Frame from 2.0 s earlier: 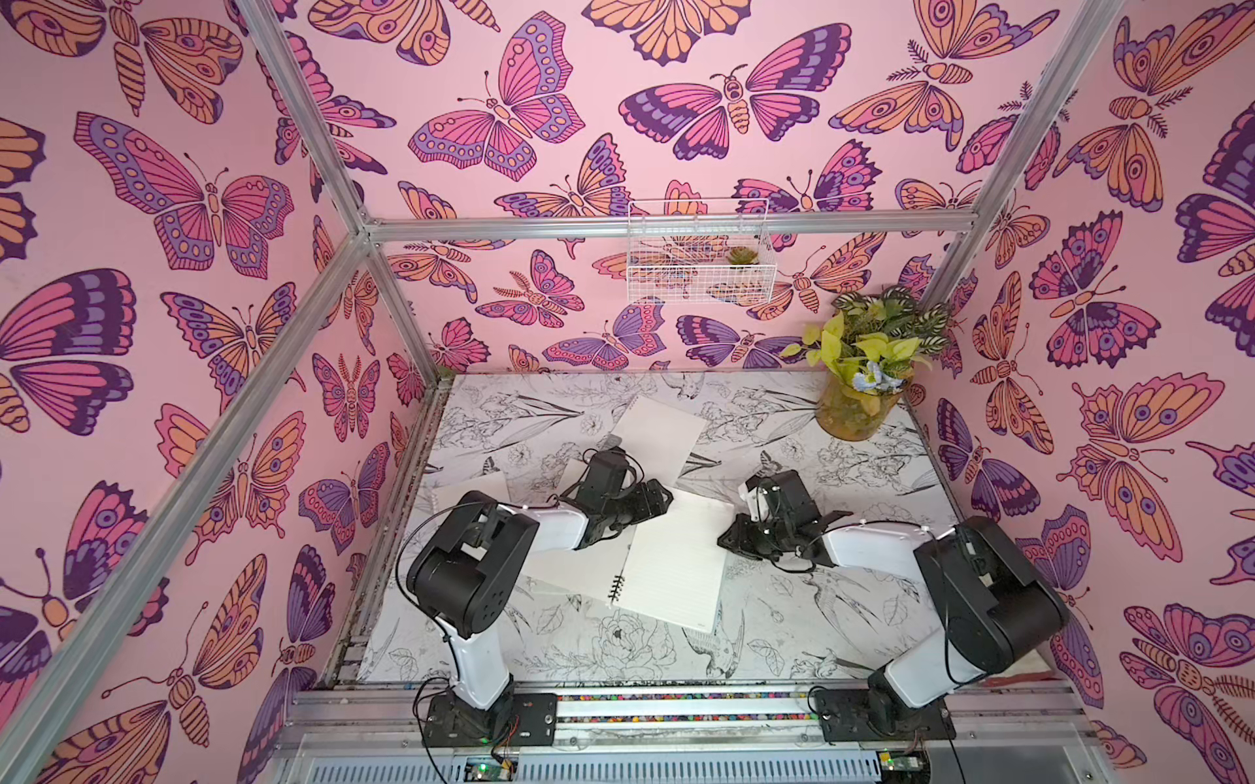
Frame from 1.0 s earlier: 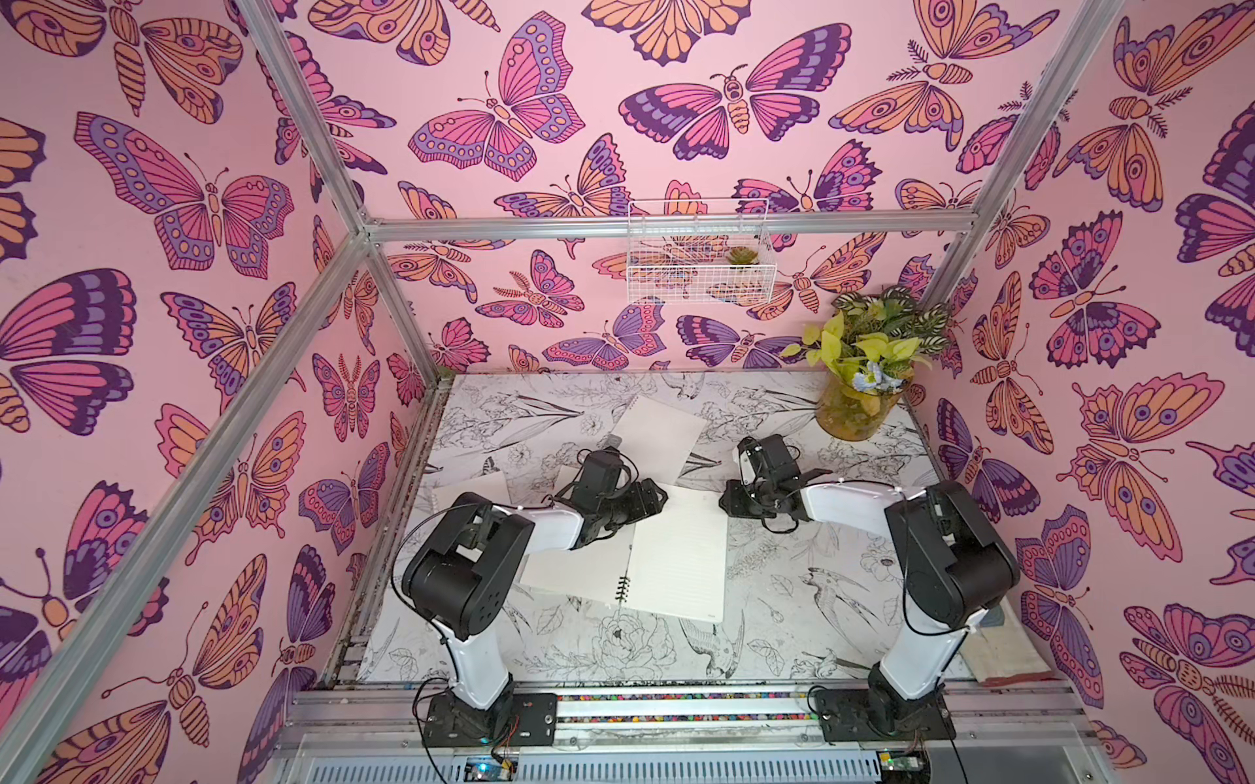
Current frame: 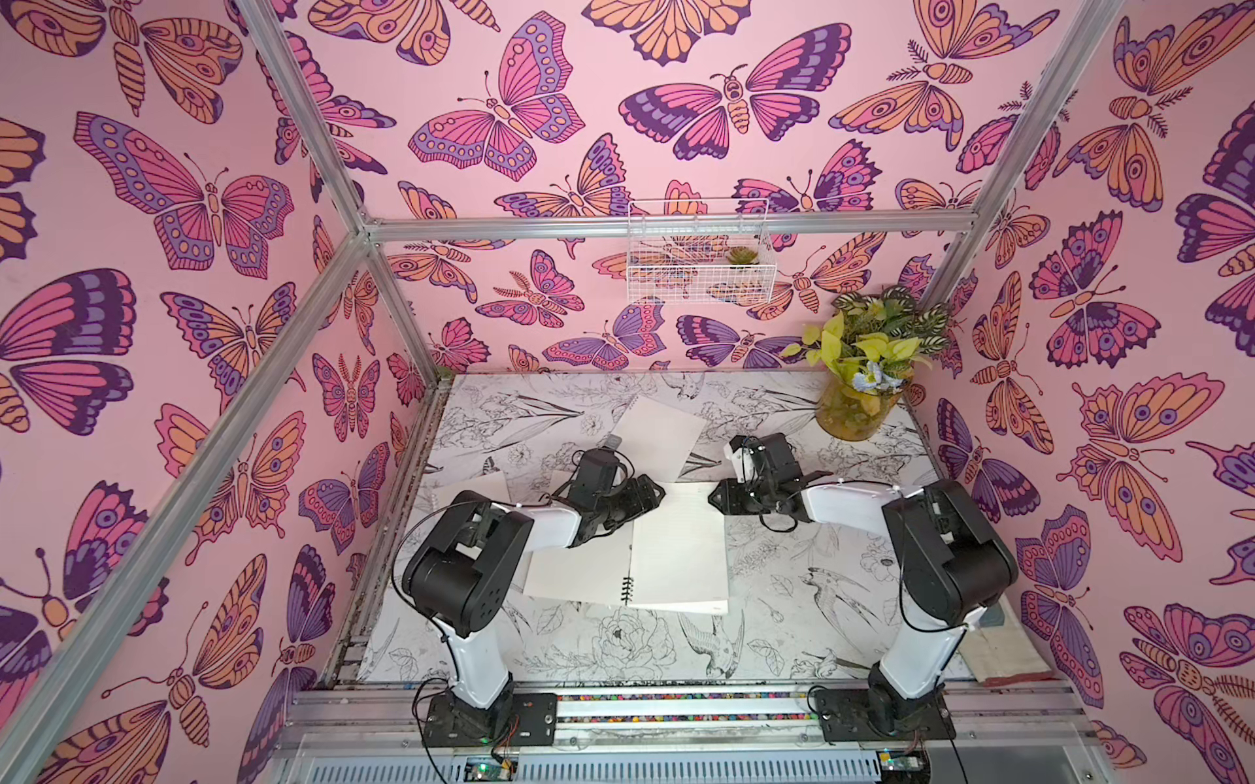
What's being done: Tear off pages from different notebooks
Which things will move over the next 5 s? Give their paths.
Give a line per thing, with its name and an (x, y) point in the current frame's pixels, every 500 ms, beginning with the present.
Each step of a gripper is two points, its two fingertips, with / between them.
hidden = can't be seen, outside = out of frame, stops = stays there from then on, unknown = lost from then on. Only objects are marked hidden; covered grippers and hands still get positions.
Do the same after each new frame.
cream spiral notebook with blue label: (630, 545) (628, 545) (627, 545) (627, 542) (627, 541) (624, 542) (620, 543) (622, 544) (628, 548) (644, 545) (657, 540)
cream notebook page: (678, 543) (677, 545) (677, 546) (677, 545) (675, 543) (670, 535) (665, 526) (667, 528) (668, 532) (672, 531) (662, 518)
robot's left gripper: (637, 507)/(664, 492) (638, 506)/(664, 490) (638, 505)/(664, 490) (638, 505)/(663, 489) (638, 504)/(662, 489) (637, 504)/(661, 489) (586, 496)/(617, 474) (527, 535)/(557, 505) (528, 542)/(555, 516) (554, 532)/(563, 521) (570, 509)/(570, 509)
robot's right gripper: (708, 500)/(720, 500) (711, 502)/(724, 504) (703, 538)/(734, 501) (693, 627)/(692, 570) (695, 614)/(692, 571) (685, 575)/(685, 575) (676, 559)/(676, 559) (676, 562)/(676, 561) (676, 562)/(676, 562) (669, 551)/(669, 550) (656, 525)/(656, 524)

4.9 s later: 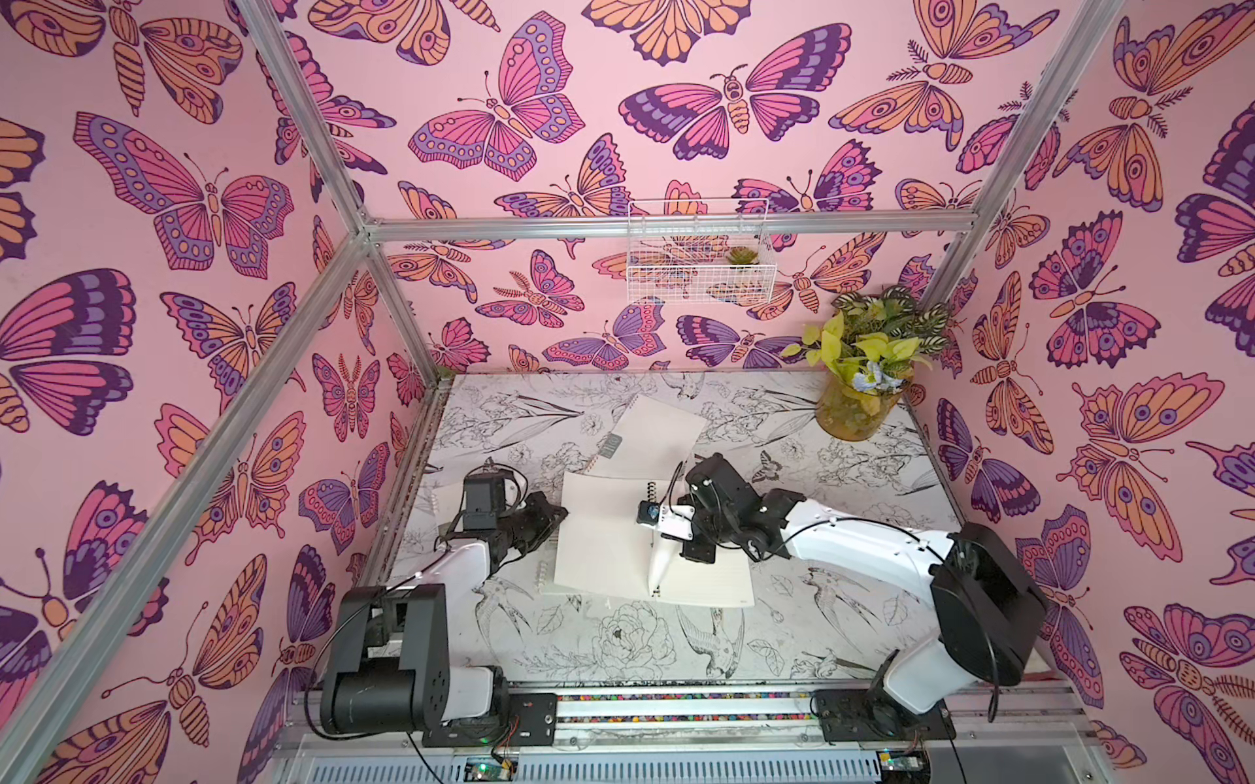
cream spiral notebook with blue label: (653, 539) (664, 544) (667, 551) (667, 550) (671, 546) (689, 541) (707, 538) (729, 544) (740, 546) stops
cream notebook page: (669, 525) (662, 495) (679, 454) (719, 422) (833, 429) (862, 456) (886, 481) stops
robot's left gripper: (565, 513)/(566, 512) (584, 508)/(585, 508) (585, 511)/(585, 511) (584, 515)/(584, 515) (595, 493)/(596, 493) (624, 479)/(624, 479) (634, 480)/(635, 480) (688, 465)/(694, 465) (699, 491)/(746, 493) (581, 441)/(626, 433) (582, 440)/(624, 439)
robot's right gripper: (664, 536)/(664, 536) (641, 501)/(641, 501) (662, 405)/(663, 405) (698, 366)/(698, 366) (850, 444)/(850, 444) (865, 450)/(865, 450) (834, 476)/(849, 472) (844, 471)/(901, 471) (822, 461)/(866, 477) (712, 549)/(753, 523) (719, 600)/(751, 561)

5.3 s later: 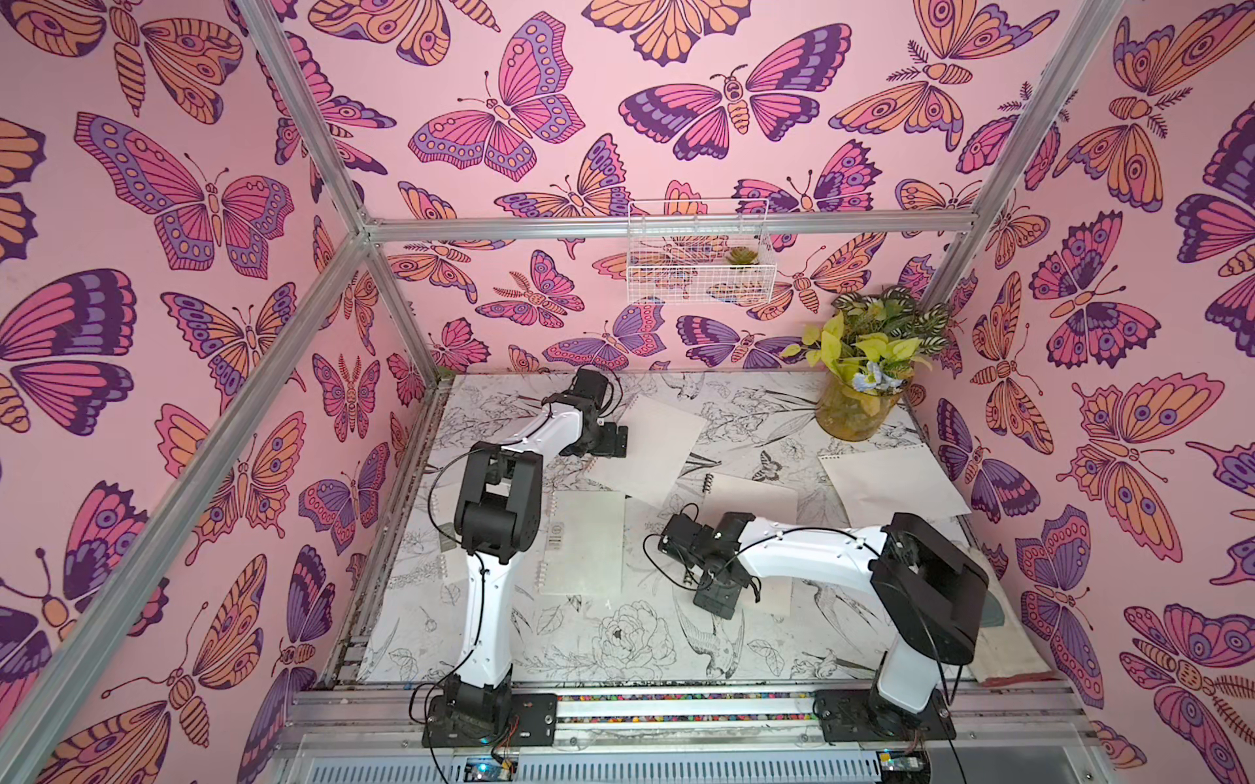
cream spiral notebook with blue label: (743, 543) (746, 528) (749, 514) (750, 500) (742, 491) (737, 486) (737, 486) (737, 486) (737, 486) (780, 484) (782, 484)
white notebook with gray label: (645, 449) (645, 449) (645, 449) (645, 449) (645, 449) (645, 449) (645, 449) (647, 448) (651, 447) (665, 478) (665, 478)
robot's left gripper: (582, 448)/(623, 449) (583, 453)/(624, 455) (584, 449)/(625, 450) (584, 450)/(625, 451) (583, 440)/(623, 441) (580, 455)/(618, 454) (578, 450)/(616, 446) (593, 456)/(624, 448) (609, 462)/(631, 449) (618, 533)/(648, 522) (617, 539)/(654, 534)
robot's right gripper: (720, 601)/(738, 553) (707, 539)/(728, 500) (756, 507)/(800, 507) (755, 510)/(799, 521) (760, 487)/(801, 499) (745, 459)/(785, 464) (661, 479)/(692, 481) (647, 464)/(674, 468) (662, 463)/(688, 469) (701, 484)/(726, 490) (702, 488)/(725, 493)

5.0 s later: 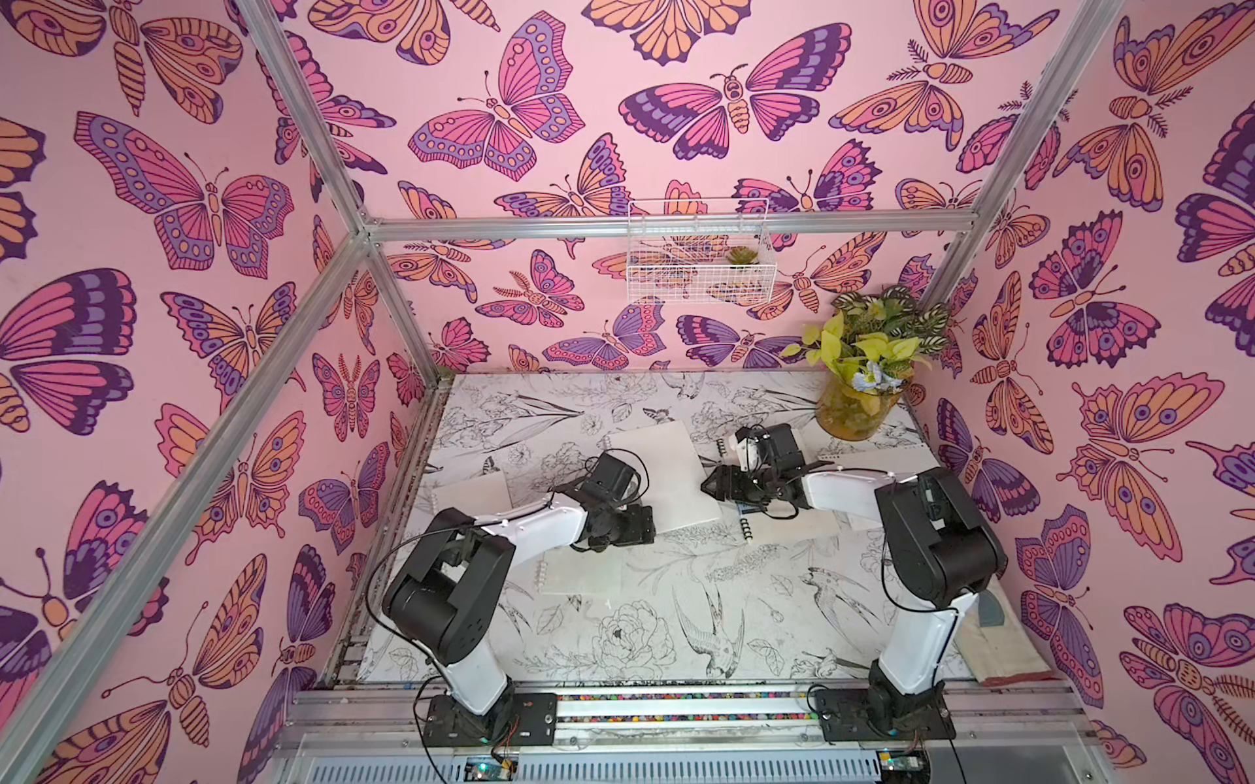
white notebook with gray label: (665, 478) (665, 478) (665, 478) (665, 478) (663, 477) (664, 476) (665, 479) (661, 484) (637, 486) (627, 488) (626, 490)
pale green paper sheet: (582, 543) (582, 543) (582, 543) (547, 529) stops
robot's left gripper: (617, 538)/(654, 534) (569, 519)/(601, 508) (626, 551)/(660, 548) (584, 517)/(614, 506) (612, 495)/(644, 483) (624, 492)/(654, 479) (627, 508)/(655, 494) (597, 481)/(625, 458) (569, 454)/(590, 426) (565, 461)/(580, 437) (566, 476)/(579, 458)
robot's right gripper: (702, 488)/(725, 493) (703, 491)/(728, 495) (703, 490)/(728, 495) (706, 490)/(731, 494) (691, 490)/(707, 492) (689, 489)/(703, 489) (669, 485)/(680, 486) (657, 493)/(667, 491) (584, 517)/(604, 500) (632, 490)/(651, 480) (686, 502)/(709, 502)

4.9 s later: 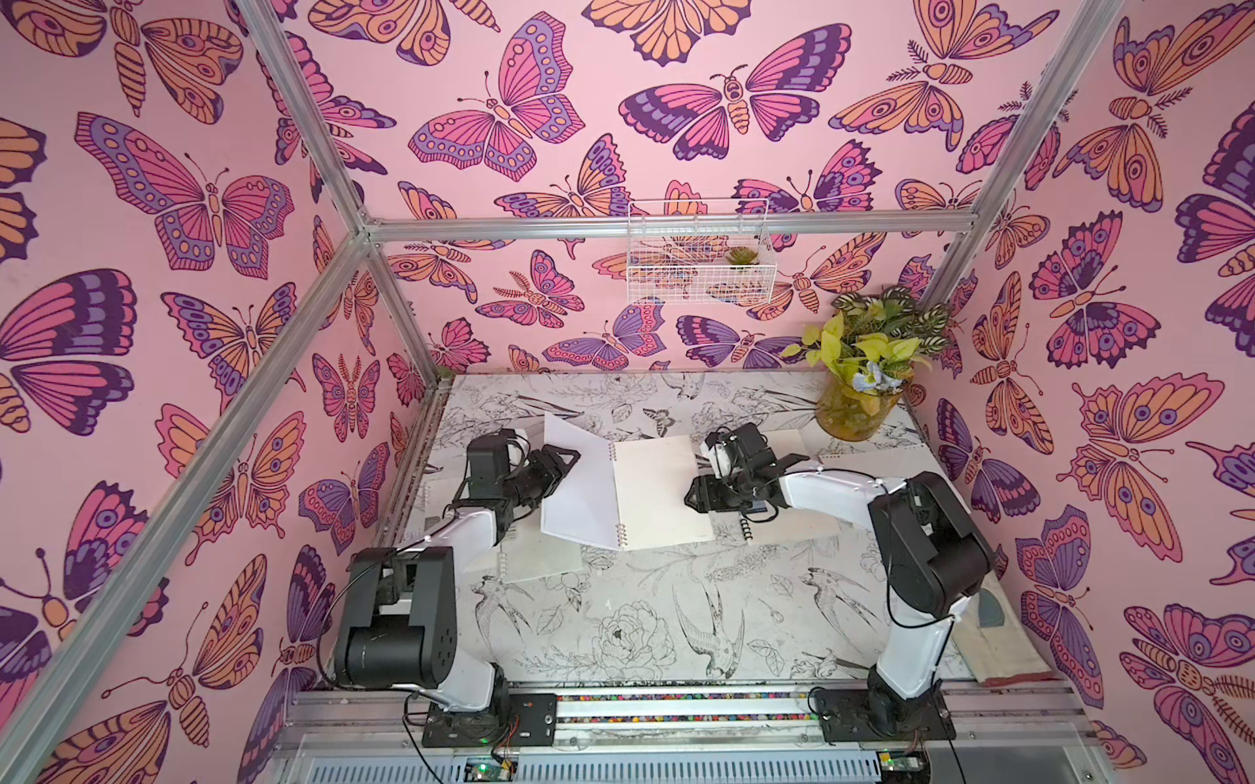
robot's right gripper: (686, 501)/(709, 500) (688, 508)/(710, 508) (688, 507)/(709, 507) (677, 512)/(697, 512) (702, 531)/(723, 532) (702, 526)/(722, 528) (696, 512)/(715, 514) (696, 509)/(714, 511) stops

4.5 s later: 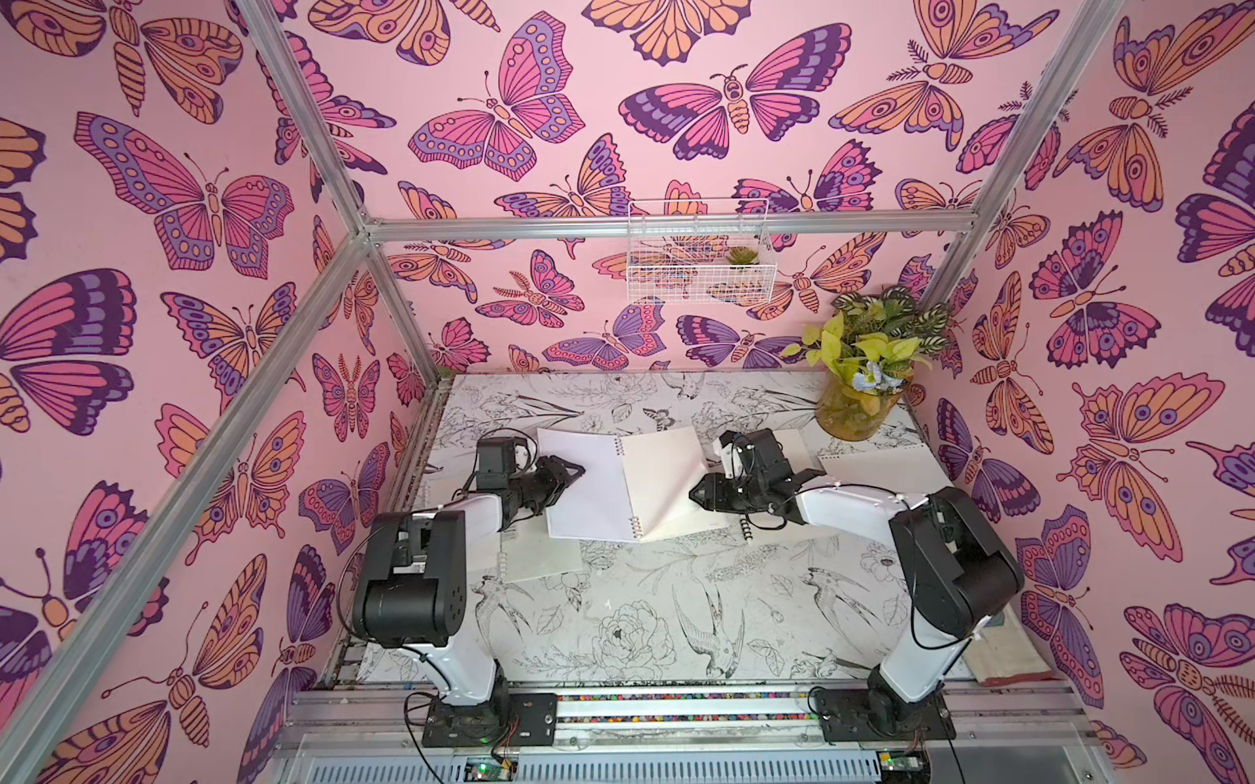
robot's right gripper: (690, 495)/(707, 498) (694, 502)/(711, 504) (691, 498)/(708, 500) (690, 492)/(708, 493) (693, 502)/(711, 505) (698, 495)/(712, 497) (690, 494)/(707, 498) (685, 473)/(701, 479) (683, 466)/(699, 473) (689, 481)/(704, 491) (687, 477)/(700, 486)

